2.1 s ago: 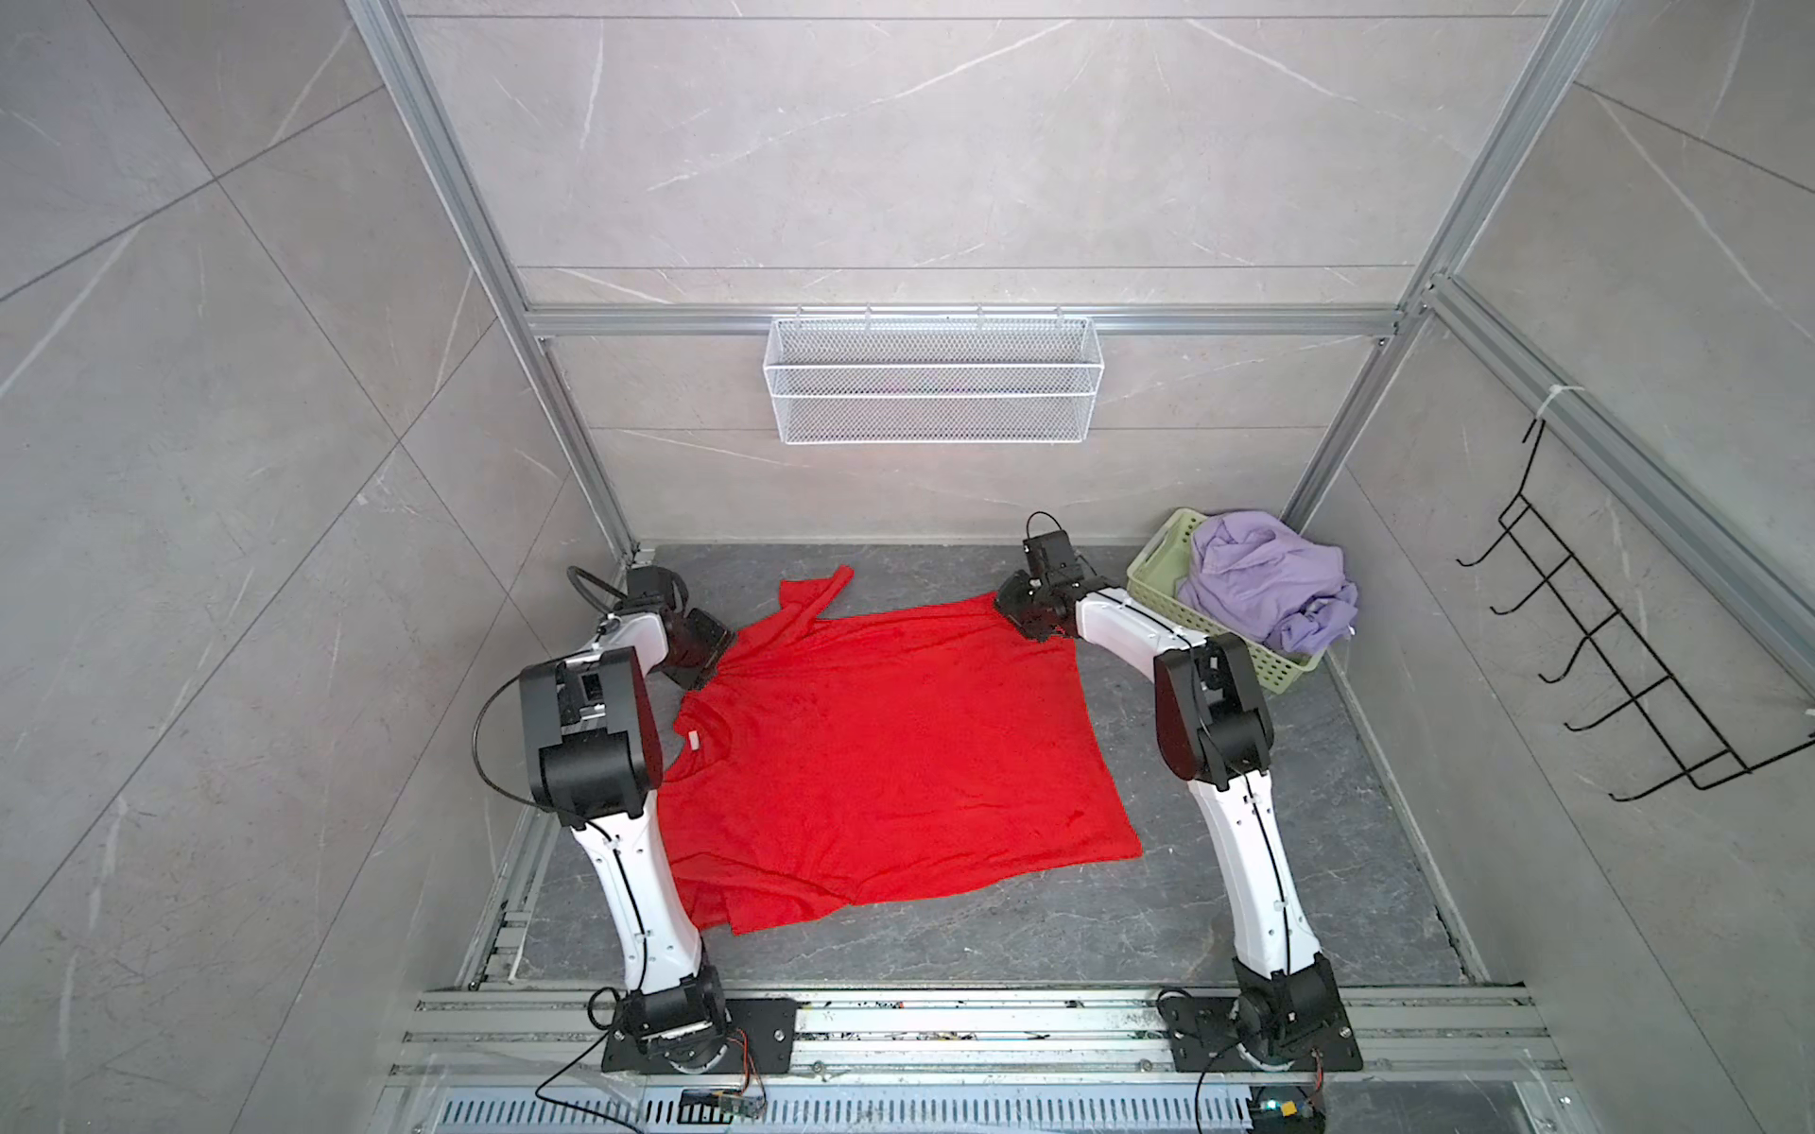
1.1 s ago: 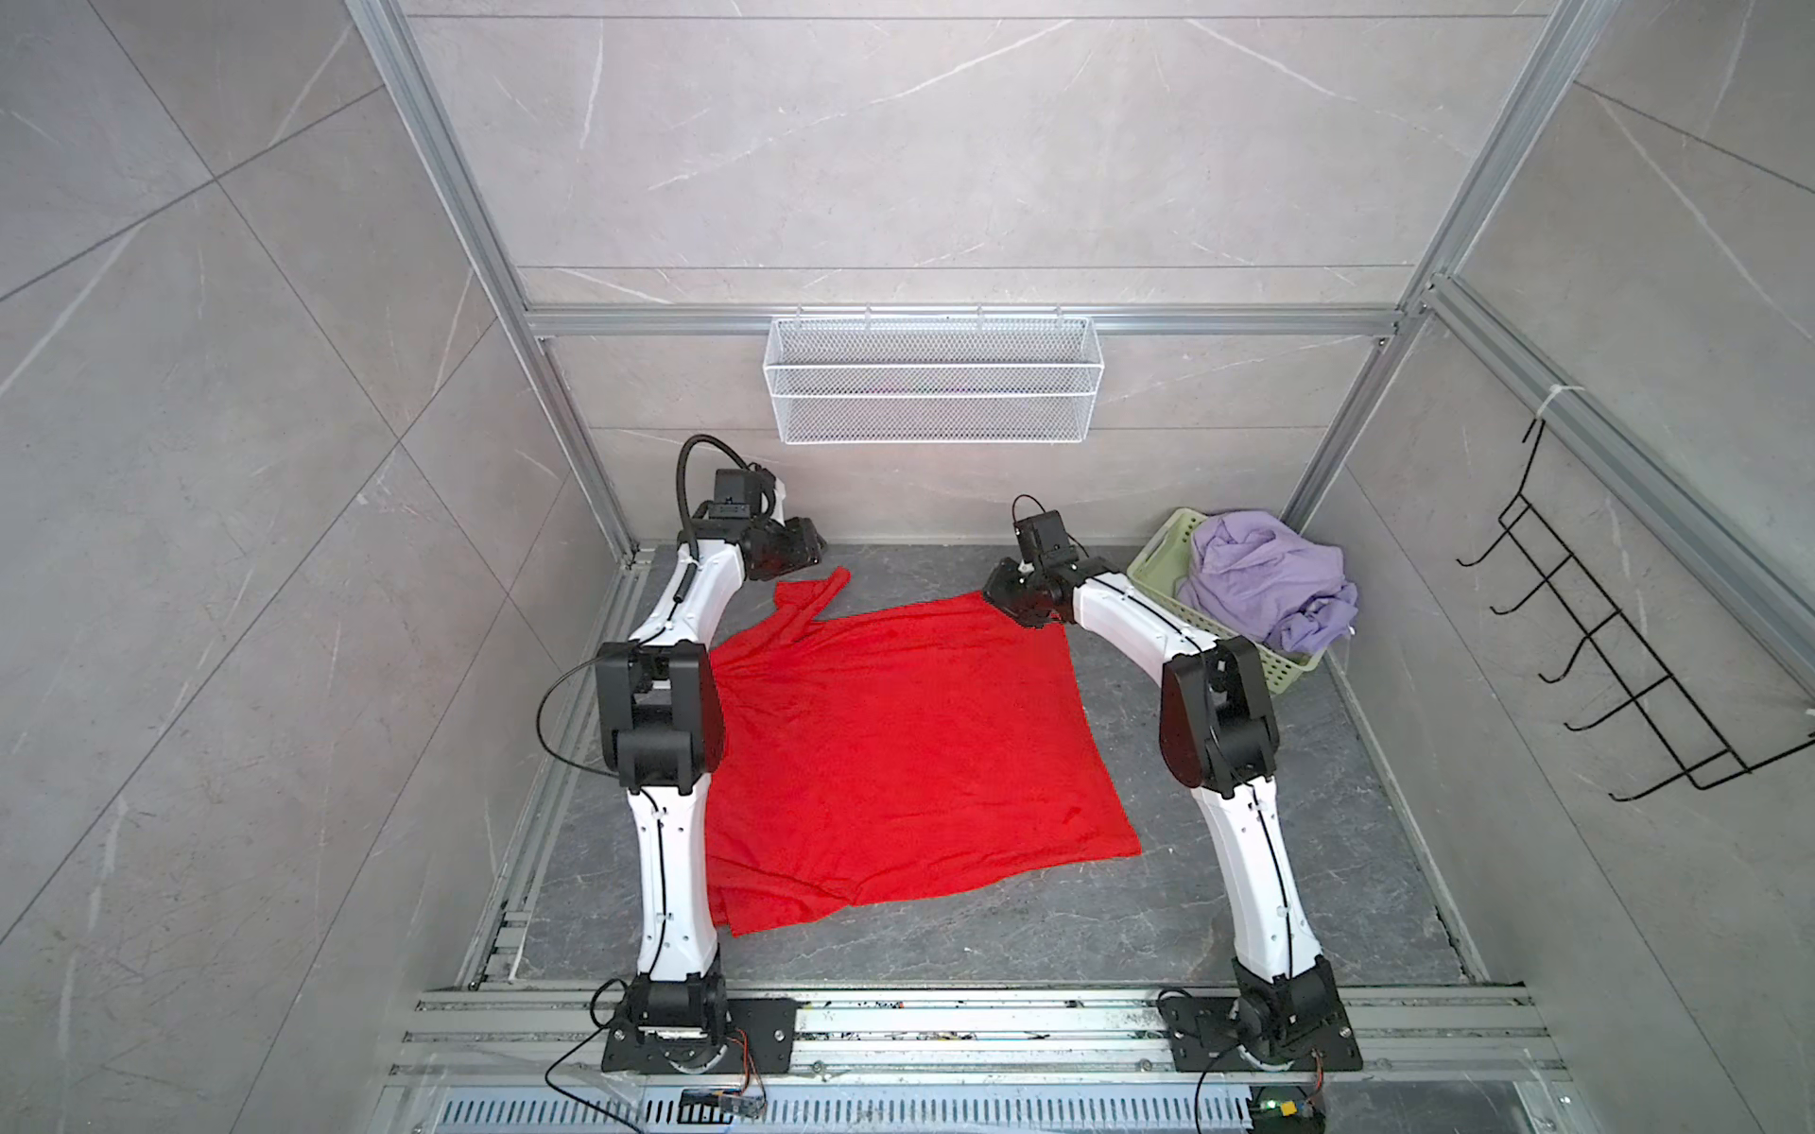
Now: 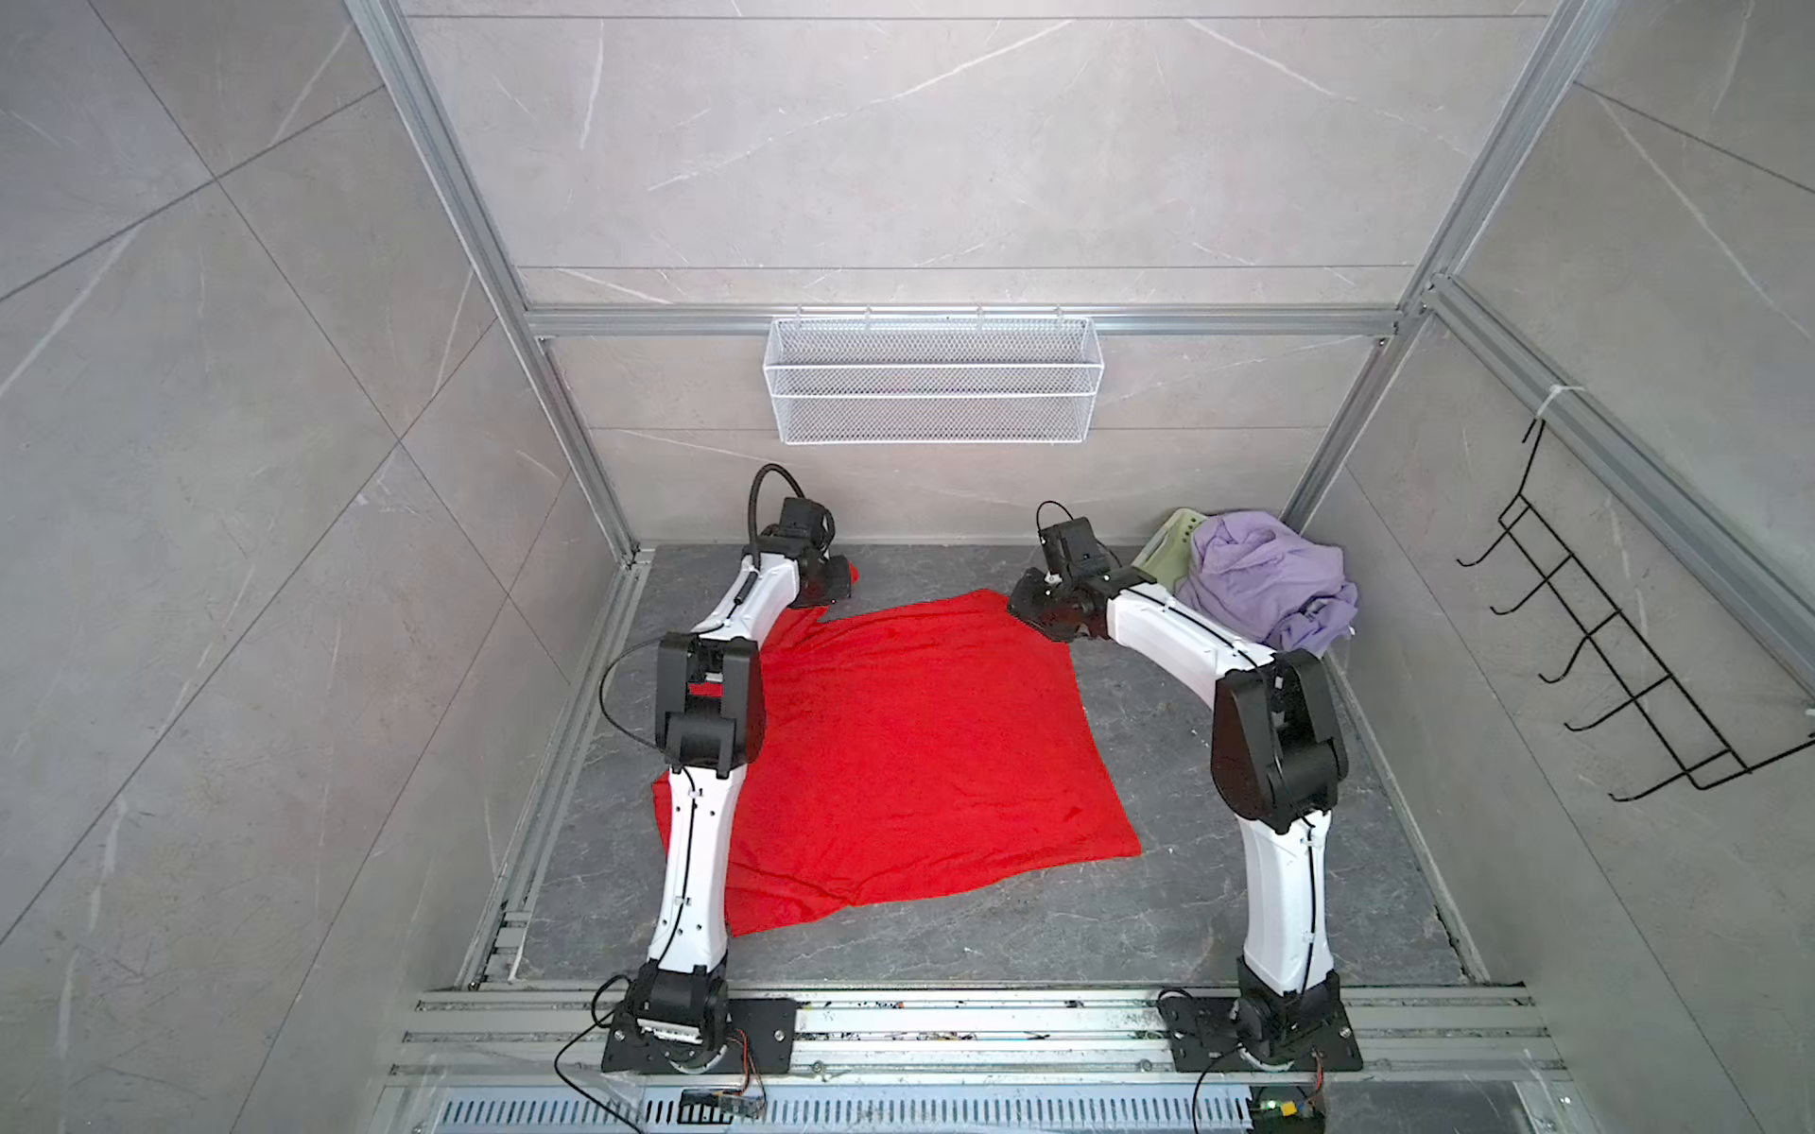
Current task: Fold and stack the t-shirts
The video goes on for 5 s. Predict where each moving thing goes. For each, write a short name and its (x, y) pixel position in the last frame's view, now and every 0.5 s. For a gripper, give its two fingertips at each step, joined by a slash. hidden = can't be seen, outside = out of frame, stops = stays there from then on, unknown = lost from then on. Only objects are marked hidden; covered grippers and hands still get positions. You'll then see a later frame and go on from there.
robot's left gripper: (835, 589)/(836, 589) (724, 517)/(738, 513) (693, 618)/(732, 592) (749, 642)/(794, 620) (764, 669)/(811, 648) (773, 673)/(819, 650) (768, 684)/(814, 661) stops
robot's right gripper: (1008, 602)/(1031, 617) (1003, 610)/(1025, 624) (1001, 601)/(1023, 616) (998, 551)/(1025, 561) (996, 603)/(1021, 603) (1003, 599)/(1004, 599) (944, 667)/(978, 659) (1016, 589)/(1046, 600) (980, 636)/(1003, 646) (986, 655)/(1004, 661) (1002, 656)/(1003, 656)

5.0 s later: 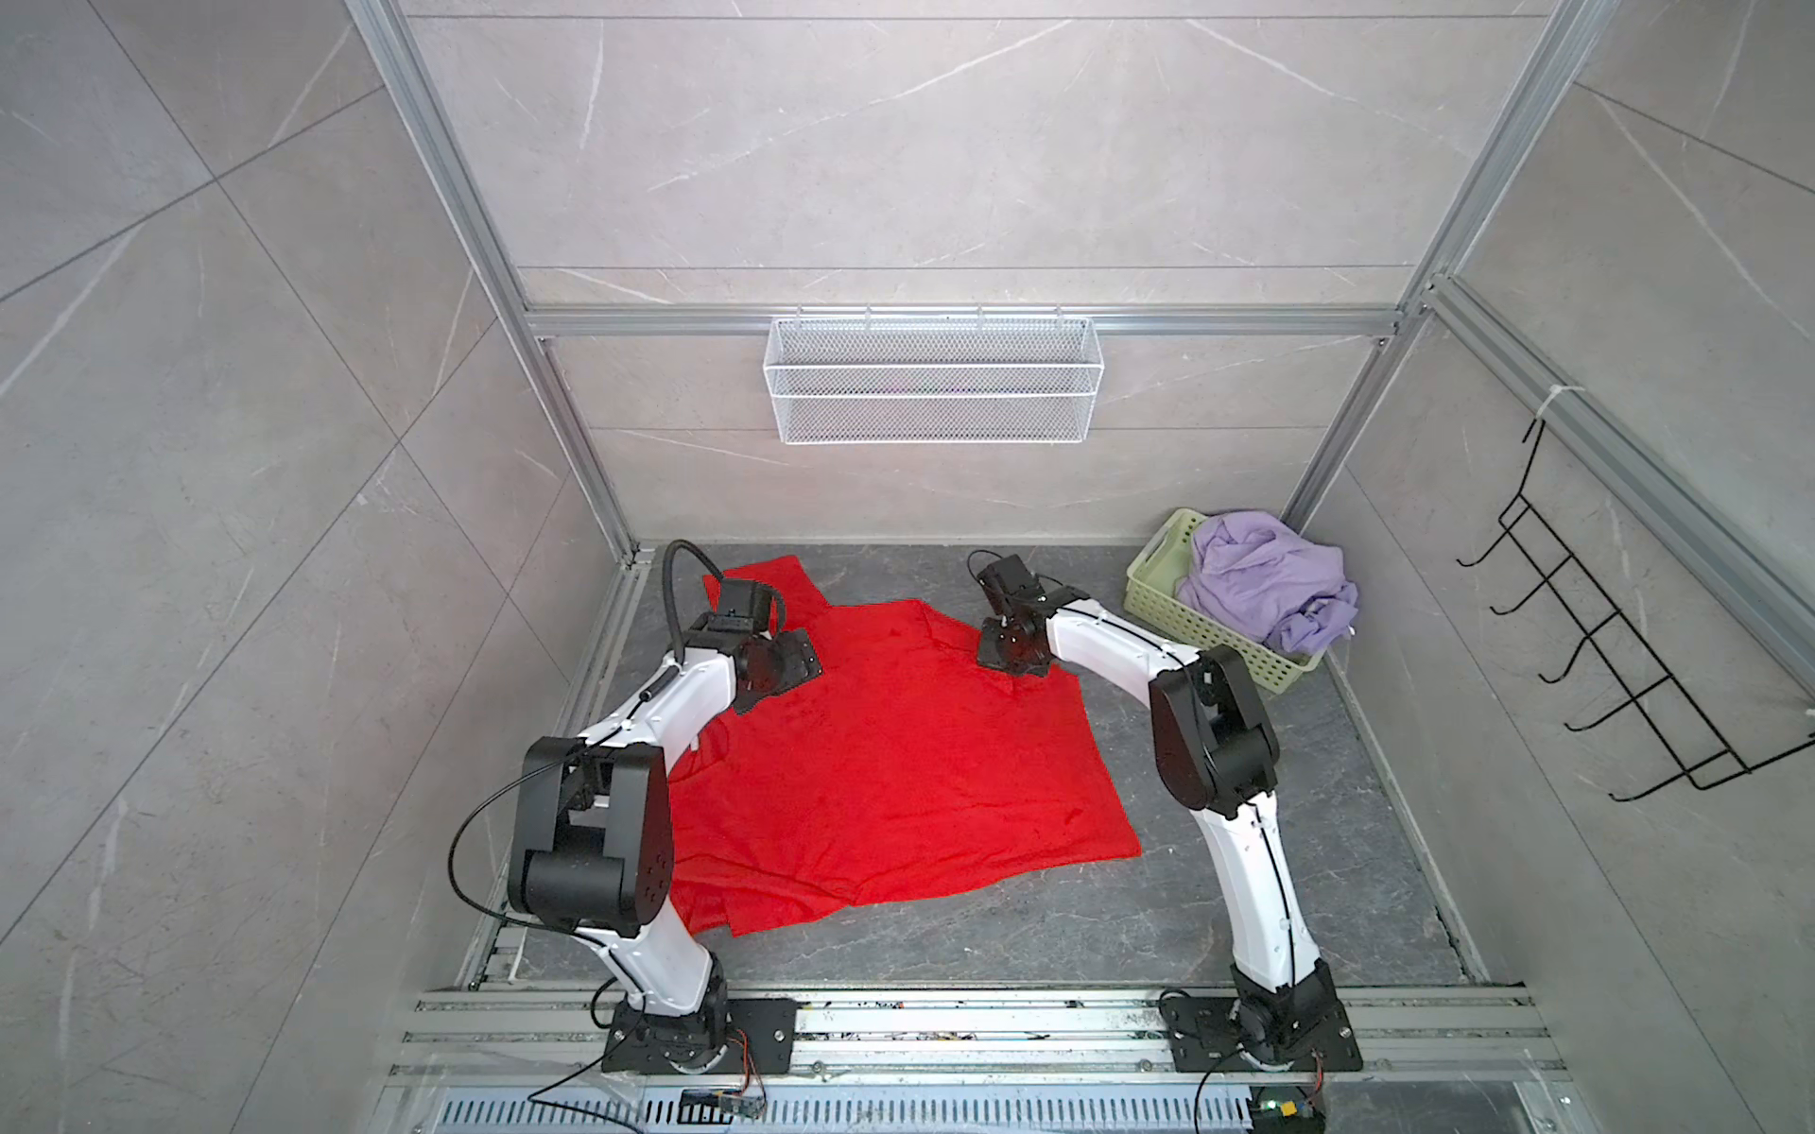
red t-shirt: (879, 757) (880, 752) (882, 748) (881, 735) (880, 709) (879, 686) stops
robot's left gripper: (763, 686)/(812, 661) (761, 684)/(810, 659) (739, 693)/(793, 666) (747, 712)/(794, 681) (753, 652)/(791, 619) (738, 621)/(776, 589) (704, 751)/(746, 716) (728, 863)/(753, 832) (730, 853)/(751, 830) (727, 840)/(745, 823) (732, 822)/(733, 821)
robot's right gripper: (1000, 659)/(1002, 659) (1027, 546)/(1033, 548) (1024, 568)/(1055, 575) (978, 662)/(1009, 673) (975, 617)/(1003, 630) (979, 577)/(1008, 589) (1029, 682)/(1061, 701) (1054, 725)/(1087, 745) (1069, 730)/(1102, 751) (1064, 728)/(1098, 750) (1030, 730)/(1063, 750)

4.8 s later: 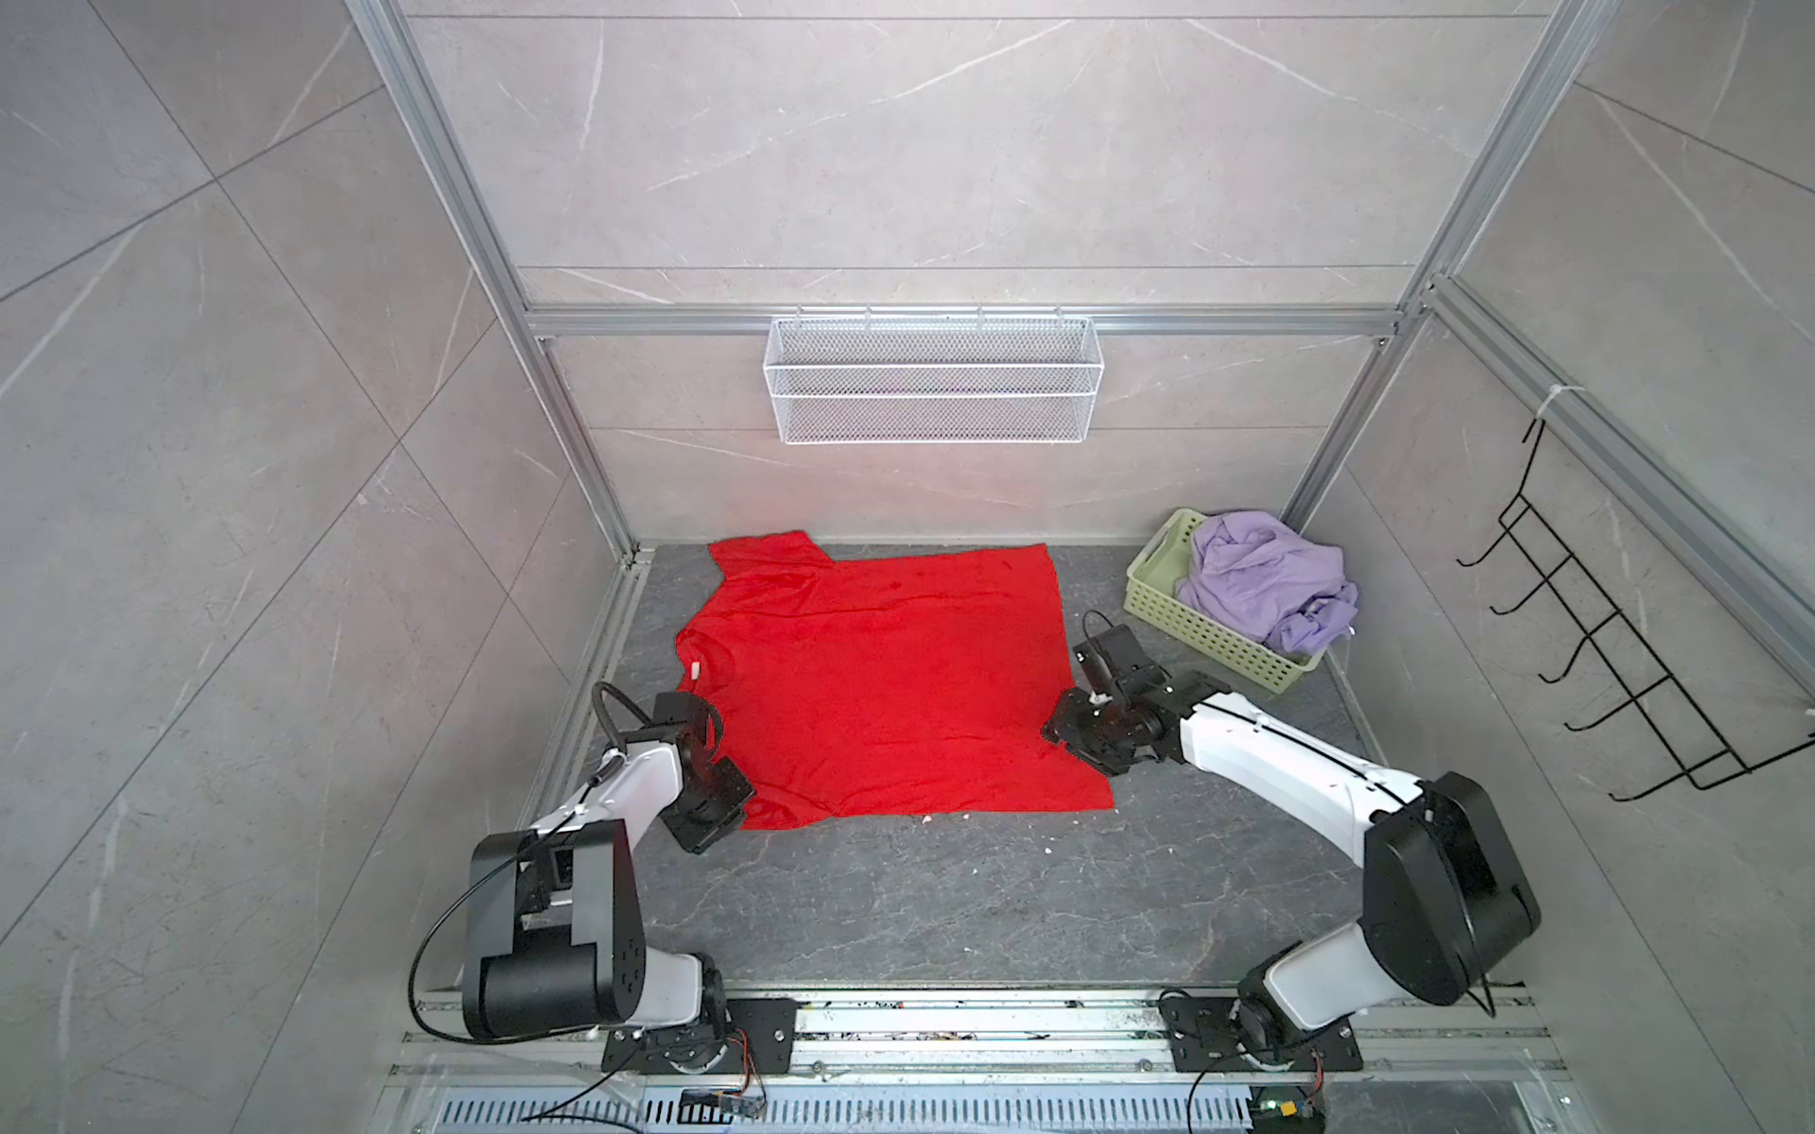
red t-shirt: (879, 686) (874, 693) (867, 705) (865, 709) (865, 710) (865, 713) (865, 714) (865, 714) (865, 714) (874, 743) (874, 743)
robot's left gripper: (736, 825)/(737, 824) (739, 831)/(739, 831) (766, 828)/(791, 791) (745, 863)/(783, 824) (747, 901)/(784, 855) (780, 911)/(816, 863) (787, 842)/(831, 795) (726, 806)/(767, 761) (721, 837)/(755, 787) (712, 865)/(746, 810) (734, 709)/(766, 671)
robot's right gripper: (1043, 730)/(1077, 751) (1018, 735)/(1051, 754) (1011, 746)/(1044, 764) (1013, 743)/(1045, 761) (1013, 738)/(1047, 756) (1011, 735)/(1045, 752) (1019, 736)/(1052, 754) (1025, 736)/(1058, 755) (1032, 757)/(1066, 774) (1055, 772)/(1092, 788) (1003, 644)/(1036, 659)

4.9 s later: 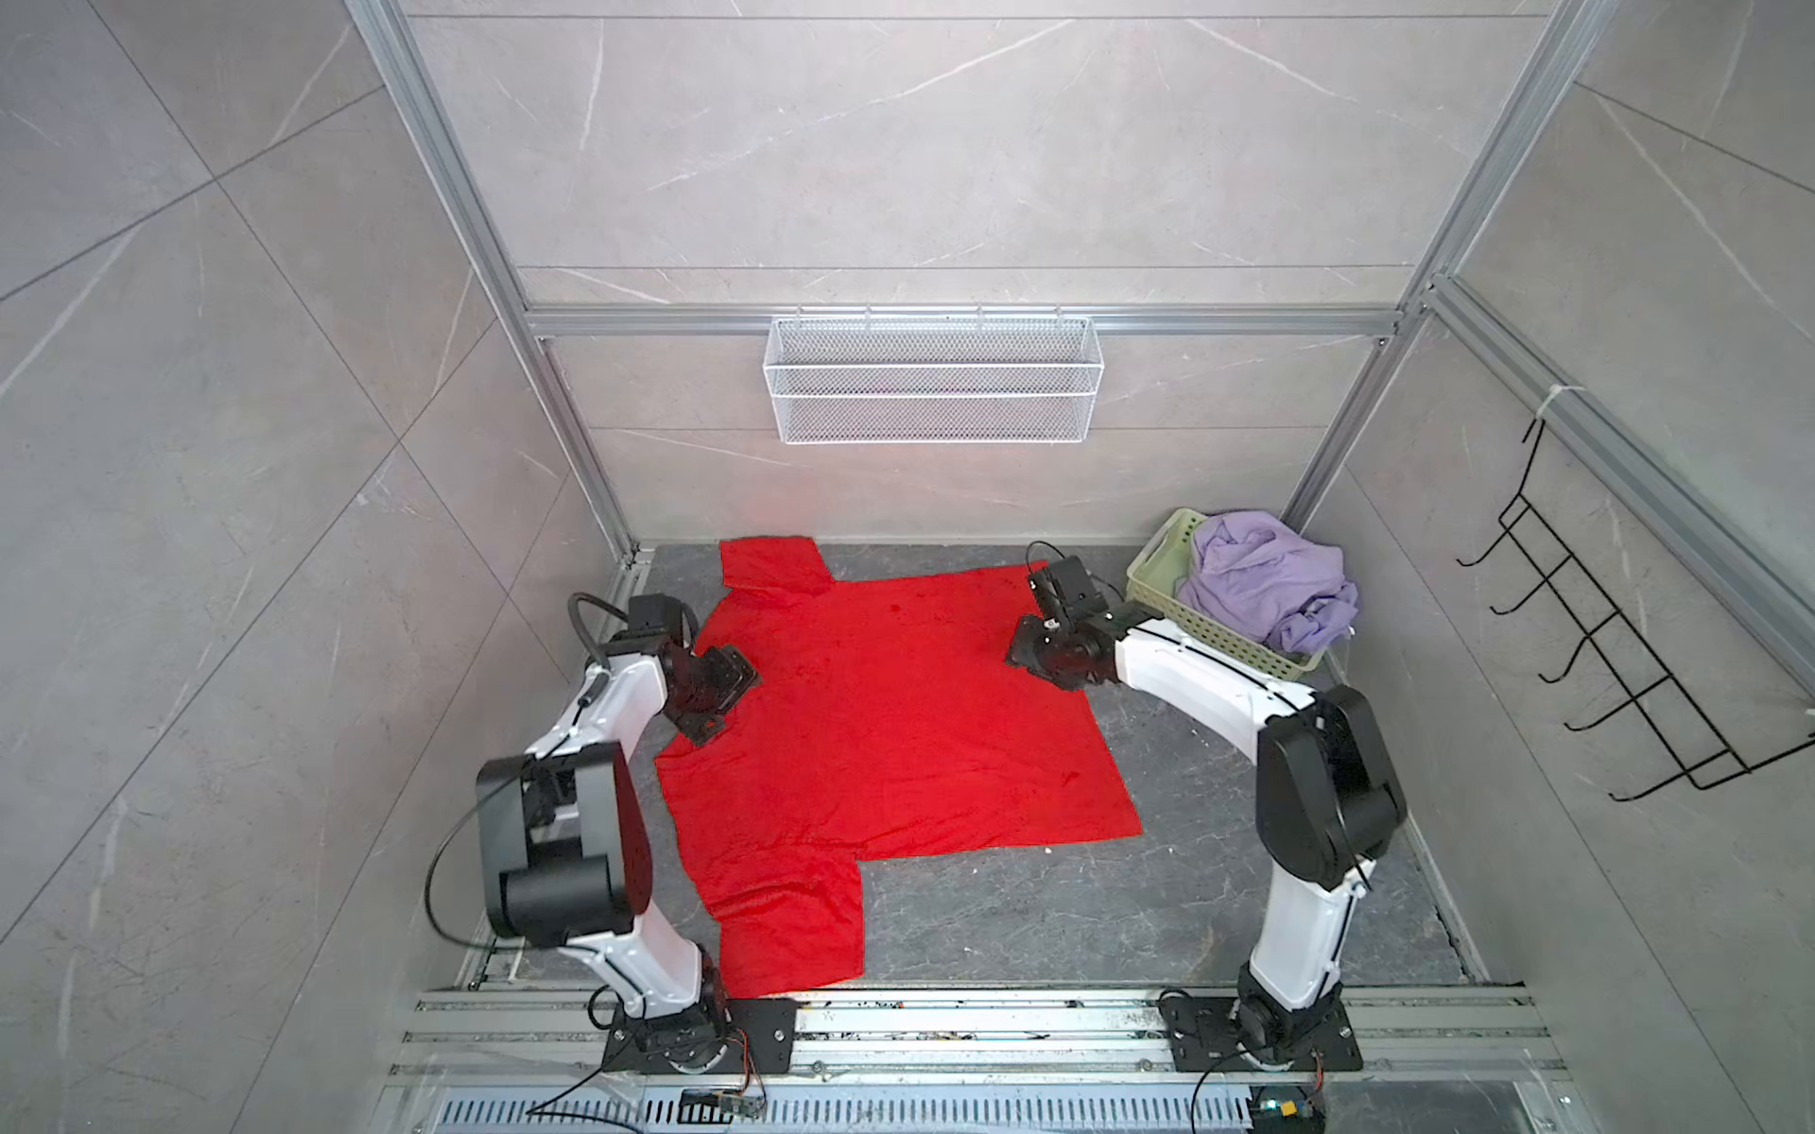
robot's left gripper: (726, 721)/(760, 681) (742, 713)/(773, 675) (739, 719)/(768, 681) (731, 743)/(759, 704) (705, 648)/(736, 613) (727, 598)/(756, 570) (757, 599)/(784, 574) (779, 585)/(780, 583) (780, 583)/(780, 583) (781, 576)/(781, 576) (765, 552)/(765, 552)
robot's right gripper: (1011, 652)/(1045, 666) (1015, 682)/(1047, 699) (1040, 732)/(1073, 751) (1052, 764)/(1086, 785) (1022, 671)/(1062, 692) (1039, 605)/(1075, 627) (1047, 596)/(1082, 618) (1049, 587)/(1084, 607) (1059, 607)/(1092, 621) (1070, 618)/(1071, 618) (1090, 602)/(1091, 602)

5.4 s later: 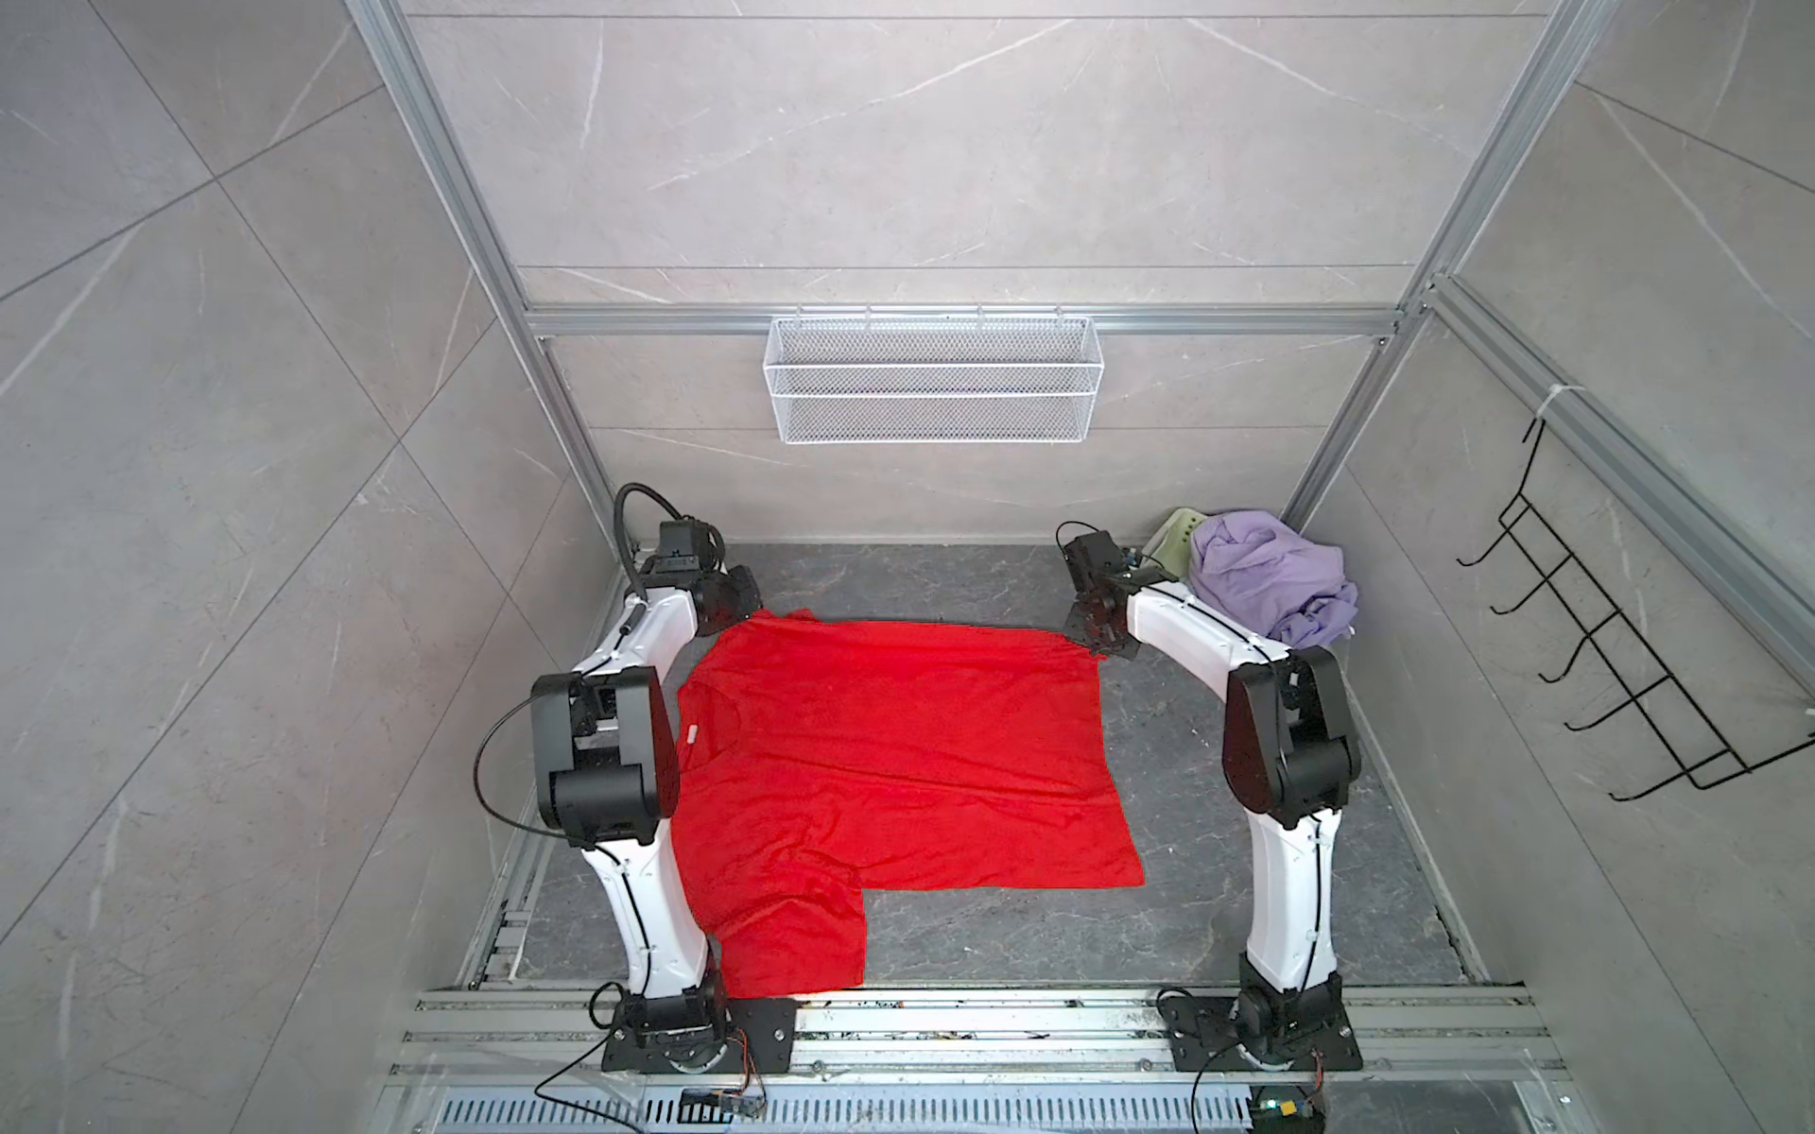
robot's left gripper: (749, 601)/(749, 601) (729, 646)/(729, 645) (720, 684)/(720, 683) (719, 653)/(719, 653) (721, 640)/(721, 639) (719, 627)/(719, 626) (719, 686)/(720, 685) (704, 720)/(723, 707) (725, 688)/(745, 675) (840, 672)/(862, 666) (879, 699)/(898, 695)
robot's right gripper: (1100, 637)/(1102, 637) (1091, 655)/(1092, 656) (1100, 663)/(1102, 663) (1089, 613)/(1090, 614) (1094, 621)/(1096, 621) (1095, 616)/(1096, 616) (1100, 661)/(1102, 661) (1110, 695)/(1123, 703) (1063, 663)/(1081, 674) (1015, 705)/(1035, 713) (991, 719)/(1011, 725)

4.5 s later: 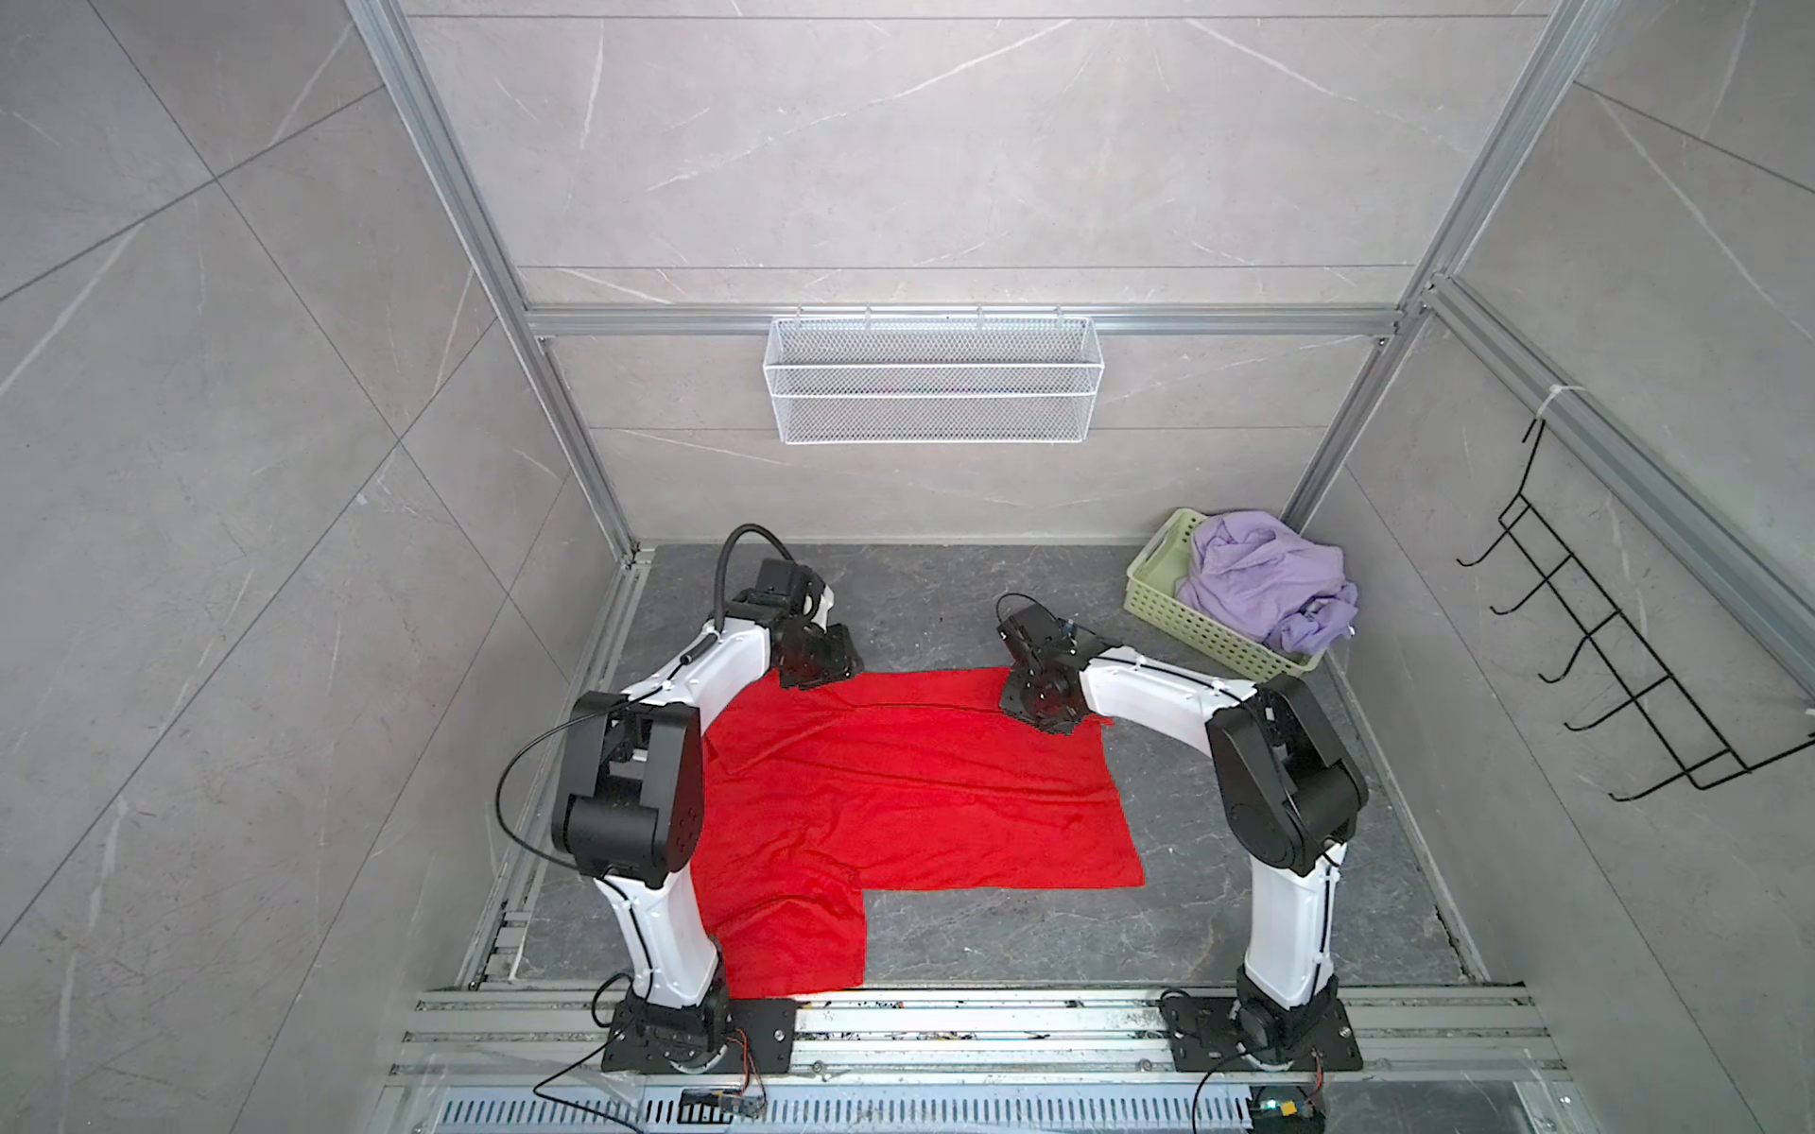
robot's left gripper: (840, 672)/(862, 666) (879, 699)/(898, 695) (866, 746)/(883, 743) (757, 694)/(784, 682) (669, 705)/(695, 688) (686, 702)/(705, 689) (692, 705)/(704, 696) (698, 705)/(699, 705) (686, 667)/(687, 667) (673, 719)/(708, 699) (727, 715)/(756, 698)
robot's right gripper: (1015, 705)/(1035, 713) (991, 719)/(1011, 725) (984, 726)/(1003, 731) (937, 667)/(964, 673) (852, 670)/(879, 673) (843, 692)/(871, 694) (847, 692)/(876, 694) (851, 691)/(880, 693) (858, 690)/(888, 693) (893, 681)/(924, 685) (920, 700)/(952, 703)

